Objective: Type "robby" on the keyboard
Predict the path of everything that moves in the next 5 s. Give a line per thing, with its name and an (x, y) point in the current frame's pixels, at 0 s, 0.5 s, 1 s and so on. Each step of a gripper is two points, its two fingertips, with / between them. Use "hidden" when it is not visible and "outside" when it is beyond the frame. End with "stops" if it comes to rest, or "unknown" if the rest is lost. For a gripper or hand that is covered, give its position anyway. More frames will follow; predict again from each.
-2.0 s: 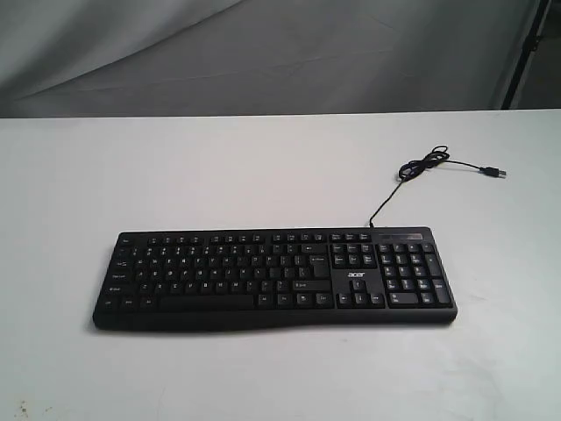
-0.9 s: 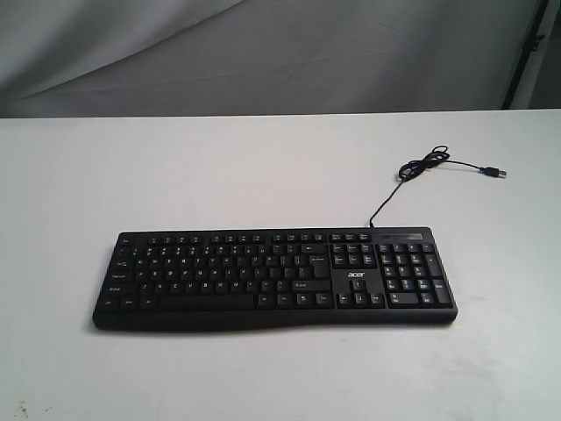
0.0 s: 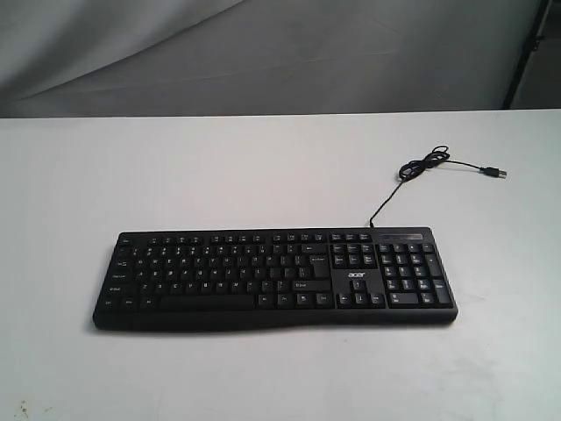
robot's right gripper: outside outside (407, 59)/(407, 59) (267, 162)/(267, 162) (213, 185)/(213, 185) (183, 215)/(183, 215) (175, 237)/(175, 237) (167, 225)/(167, 225) (169, 260)/(169, 260) (175, 252)/(175, 252) (176, 252)/(176, 252)

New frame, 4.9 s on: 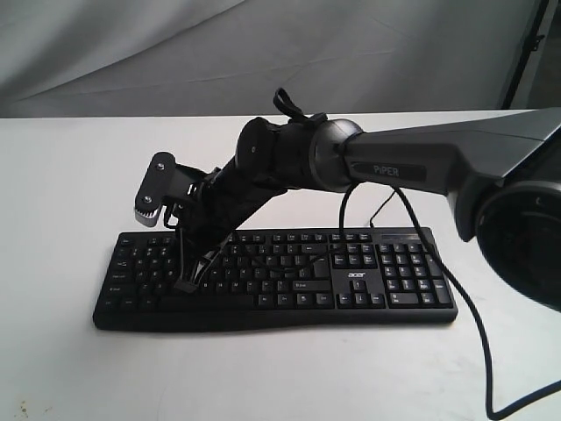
robot's right gripper: (176, 252)/(176, 252) (176, 252)/(176, 252) (177, 260)/(177, 260) (166, 227)/(166, 227) (228, 230)/(228, 230) (251, 241)/(251, 241) (251, 239)/(251, 239) (245, 248)/(245, 248) stops

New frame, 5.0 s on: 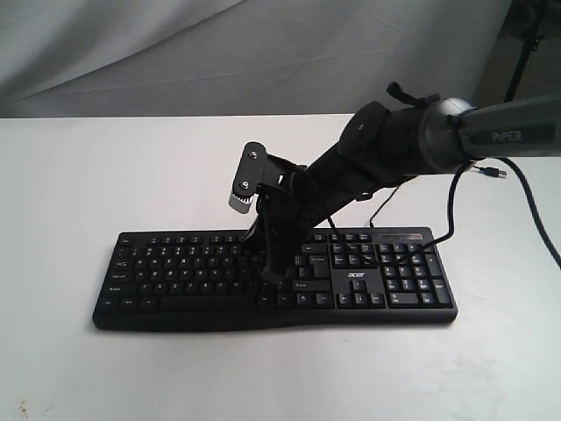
robot's right gripper: (248, 246)/(248, 246) (250, 252)/(250, 252) (247, 248)/(247, 248) (217, 253)/(217, 253) (193, 282)/(193, 282) (194, 273)/(194, 273) (195, 276)/(195, 276) (194, 270)/(194, 270) (198, 285)/(198, 285) (189, 249)/(189, 249) (200, 247)/(200, 247)

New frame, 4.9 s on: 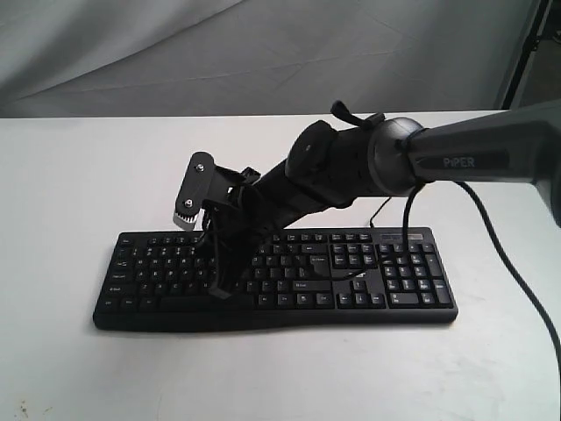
robot's right gripper: (201, 252)/(201, 252) (202, 258)/(202, 258) (206, 254)/(206, 254) (207, 255)/(207, 255) (207, 256)/(207, 256) (194, 214)/(194, 214) (212, 98)/(212, 98) (507, 60)/(507, 60) outside outside outside

